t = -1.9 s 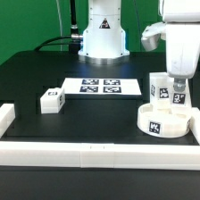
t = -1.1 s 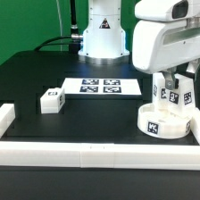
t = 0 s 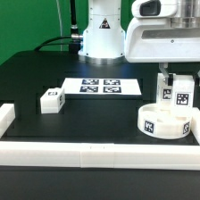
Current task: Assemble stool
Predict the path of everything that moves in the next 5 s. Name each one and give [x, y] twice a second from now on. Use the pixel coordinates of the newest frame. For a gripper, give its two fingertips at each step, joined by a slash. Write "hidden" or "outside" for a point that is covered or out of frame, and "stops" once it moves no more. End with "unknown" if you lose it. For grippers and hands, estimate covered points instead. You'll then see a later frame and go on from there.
white tagged stool leg: [183, 97] [183, 97] [186, 97] [188, 98] [188, 99] stops
white tagged stool leg: [167, 93] [168, 93] [161, 94] [157, 95] [155, 94] stops
gripper: [174, 85]/[193, 85] [175, 84]/[194, 86] [179, 83]/[197, 86] [186, 83]/[198, 88] [194, 84]/outside [194, 81]/outside [192, 72]/outside [186, 71]/outside [181, 73]/outside [178, 77]/outside [180, 79]/outside

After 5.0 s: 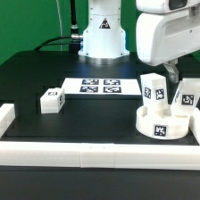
round white stool seat: [163, 122] [163, 122] [163, 122] [162, 122] [162, 122] [163, 120] [163, 118] [164, 119] [165, 122] [166, 123] [166, 125]
white tagged stool leg: [154, 94] [154, 94] [154, 94] [154, 94] [154, 94] [159, 92] [163, 90] [159, 91] [156, 93] [154, 95] [154, 96]
gripper: [180, 79]/outside [184, 83]/outside [189, 89]/[191, 76] [189, 93]/[190, 80] [188, 91]/[189, 84] [181, 90]/[190, 84] [178, 90]/[191, 85] [176, 89]/[194, 86] [175, 88]/[195, 87] [175, 88]/[195, 89] [178, 87]/[195, 90]

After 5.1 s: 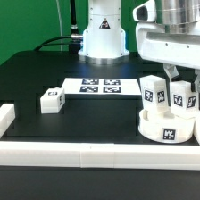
round white stool seat: [167, 125] [165, 124] [164, 123] stops
white tagged stool leg: [184, 101] [184, 101] [180, 101] [178, 101] stops
white tagged stool leg: [154, 96] [157, 94] [158, 94] stops
gripper: [179, 87]/[195, 90] [183, 86]/[194, 91] [185, 85]/[192, 91] [184, 83]/[197, 94] [184, 73]/outside [180, 75]/outside [175, 76]/outside [176, 79]/outside [179, 82]/outside [182, 86]/outside [181, 92]/[190, 80]

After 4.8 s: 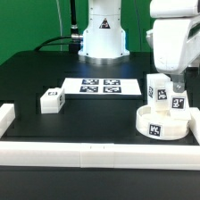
round white stool seat: [163, 122] [163, 122] [163, 122] [161, 121] [163, 120] [164, 119] [164, 120] [165, 120] [164, 120] [163, 118] [162, 117]
white tagged stool leg: [178, 101] [178, 101] [178, 101] [177, 101] [178, 100] [179, 100] [181, 101] [182, 101] [183, 101] [185, 102] [186, 102]
white tagged stool leg: [159, 94] [159, 94] [159, 94] [157, 93] [163, 92] [165, 92] [164, 92] [164, 93] [164, 92] [168, 91] [169, 90]
gripper: [182, 89]/[192, 78] [179, 95]/[188, 83] [177, 97]/[185, 87] [178, 95]/[184, 89] [175, 95]/[188, 89] [173, 94]/[191, 90] [172, 93]/[192, 91] [173, 92]/[193, 93] [177, 91]/[194, 94] [181, 91]/[192, 95] [186, 89]/[193, 95]

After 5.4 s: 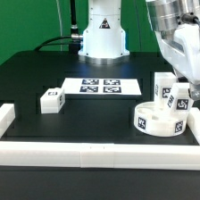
gripper: [185, 88]/[195, 96] [184, 79]/[198, 89] [181, 77]/outside [177, 79]/outside [171, 79]/outside [143, 79]/[180, 72] [149, 80]/[184, 73] [163, 82]/[196, 75] [166, 83]/[196, 75] [174, 90]/[189, 79] [179, 93]/[180, 81]

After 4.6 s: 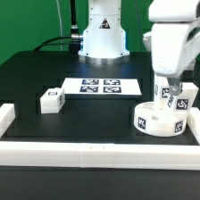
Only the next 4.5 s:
white tagged stool leg: [182, 102] [182, 102] [182, 102] [181, 103] [180, 103] [179, 103] [176, 104] stops
white tagged stool leg: [165, 92] [165, 92] [165, 92] [169, 91] [171, 91] [172, 90] [175, 89] [174, 91] stops
gripper: [177, 92]/[187, 80] [179, 94]/[179, 82] [178, 100]/[178, 87] [177, 97]/[178, 90] [174, 96]/[181, 90] [170, 96]/[184, 91] [165, 95]/[183, 92] [149, 82]/[182, 77] [123, 65]/[158, 60] [104, 67]/[139, 62]

